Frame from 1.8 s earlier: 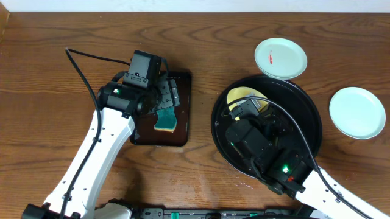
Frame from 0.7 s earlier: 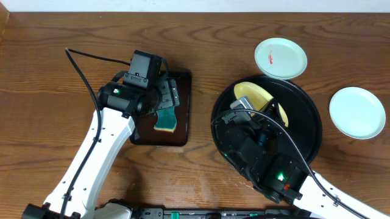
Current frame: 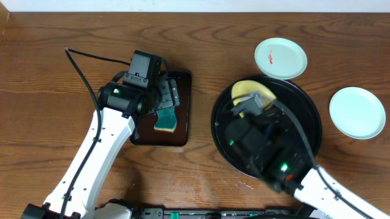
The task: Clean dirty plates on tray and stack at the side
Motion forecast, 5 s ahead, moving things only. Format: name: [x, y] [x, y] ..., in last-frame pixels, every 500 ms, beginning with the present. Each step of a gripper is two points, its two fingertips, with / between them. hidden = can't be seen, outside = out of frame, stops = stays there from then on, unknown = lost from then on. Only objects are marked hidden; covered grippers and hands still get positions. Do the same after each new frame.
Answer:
yellow plate: [255, 102] [311, 93] [352, 104] [358, 112] stops
pale green plate: [281, 58] [281, 58] [281, 58] [281, 58] [281, 58] [281, 58] [283, 58] [279, 65] [266, 94] [258, 125] [258, 125]
robot's right gripper: [278, 101]/[278, 101] [341, 103]/[341, 103] [381, 125]/[381, 125] [349, 83]/[356, 89] [297, 53]/[311, 55] [303, 66]/[311, 71] [297, 69]/[302, 72] [303, 67]/[303, 67] [289, 96]/[289, 96] [287, 126]/[291, 126] [279, 103]/[287, 103]

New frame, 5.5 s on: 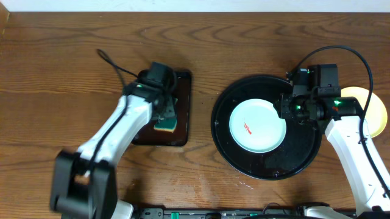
green and yellow sponge: [166, 115] [167, 117] [166, 119] [165, 119] [164, 121] [164, 122] [170, 110] [192, 101] [227, 102] [245, 112] [245, 113]
robot's left gripper: [151, 115]/[169, 111] [166, 124]/[167, 123] [157, 107]/[173, 105] [162, 111]/[163, 111] [157, 112]/[171, 111] [163, 122]/[165, 122] [166, 103]/[168, 103] [185, 95]/[186, 95] [233, 99]/[235, 99] [243, 109]/[244, 109] [242, 110]/[244, 110]
robot's right gripper: [275, 104]/[284, 104] [275, 106]/[284, 106] [275, 107]/[284, 107] [276, 108]/[284, 108] [298, 105]/[307, 108] [294, 106]/[304, 109] [285, 113]/[291, 114] [273, 120]/[280, 120] [272, 119]/[282, 120] [278, 112]/[287, 112] [285, 116]/[285, 116]

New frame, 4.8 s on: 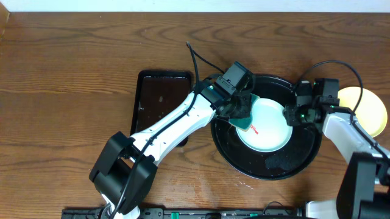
pale green plate: [264, 125] [257, 125] [251, 126] [250, 124] [251, 123] [250, 123] [249, 121] [250, 120] [249, 120] [248, 120] [251, 117]
green and yellow sponge: [245, 112] [245, 116] [245, 119] [244, 119] [252, 125] [245, 124] [239, 119] [249, 121] [251, 120] [237, 113] [216, 112]
robot's left gripper: [243, 109]/[244, 109] [243, 109]/[245, 109] [246, 119]/[247, 119] [229, 117]/[230, 117] [256, 124]/[257, 124] [250, 130]/[251, 130] [227, 113]/[228, 113] [264, 123]/[265, 123] [247, 119]/[248, 119] [227, 106]/[228, 106] [189, 96]/[190, 97]
robot's right gripper: [284, 112]/[293, 112] [281, 127]/[281, 127] [274, 128]/[274, 128] [273, 127]/[273, 127] [276, 126]/[276, 126] [275, 127]/[275, 127] [273, 126]/[273, 126] [275, 126]/[275, 126] [274, 125]/[274, 125] [274, 125]/[274, 125] [274, 120]/[274, 120]

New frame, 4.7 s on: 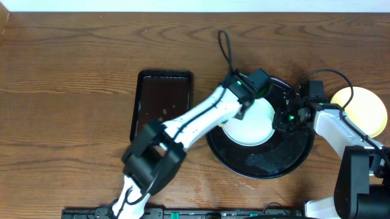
pale green plate: [248, 120] [252, 114] [256, 108] [260, 107] [263, 107] [265, 105] [260, 106] [260, 106] [260, 106] [288, 112] [317, 117]
green and yellow sponge: [232, 113] [206, 112] [180, 110] [165, 109] stops
robot's left gripper: [222, 105]/[223, 105] [172, 99]/[175, 99] [166, 95]/[179, 94] [153, 90]/[180, 87] stops
robot's right gripper: [274, 123]/[274, 123] [275, 120]/[275, 120] [287, 103]/[287, 103] [284, 98]/[284, 98] [280, 98]/[280, 98] [280, 95]/[280, 95] [269, 93]/[269, 93] [269, 93]/[269, 93] [269, 93]/[269, 93] [269, 93]/[269, 93] [319, 91]/[319, 91]

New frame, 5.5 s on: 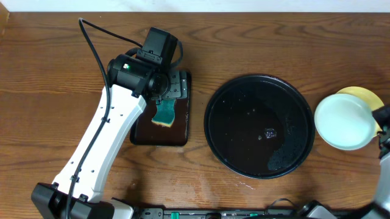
pale green plate: [345, 122] [345, 128] [358, 113] stops
robot's left gripper: [153, 90]/[180, 87] [153, 90]/[181, 87] [153, 90]/[181, 87] [153, 90]/[181, 87] [153, 90]/[181, 87] [153, 90]/[181, 87] [153, 90]/[181, 87] [153, 90]/[181, 87] [153, 90]/[181, 87] [153, 90]/[181, 87] [148, 60]/[178, 58]
robot's right gripper: outside [363, 113]/[363, 113] [376, 99]/[376, 99] [354, 71]/[355, 71] [277, 108]/[290, 110] [249, 111]/[274, 109] [256, 97]/[284, 84] [271, 131]/[304, 118] [268, 132]/[301, 120] stops

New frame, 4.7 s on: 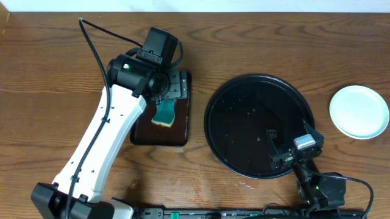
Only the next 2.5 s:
robot's left gripper: [152, 89]/[180, 87] [132, 68]/[161, 62] [94, 121]/[116, 108] [95, 134]/[114, 122] stops

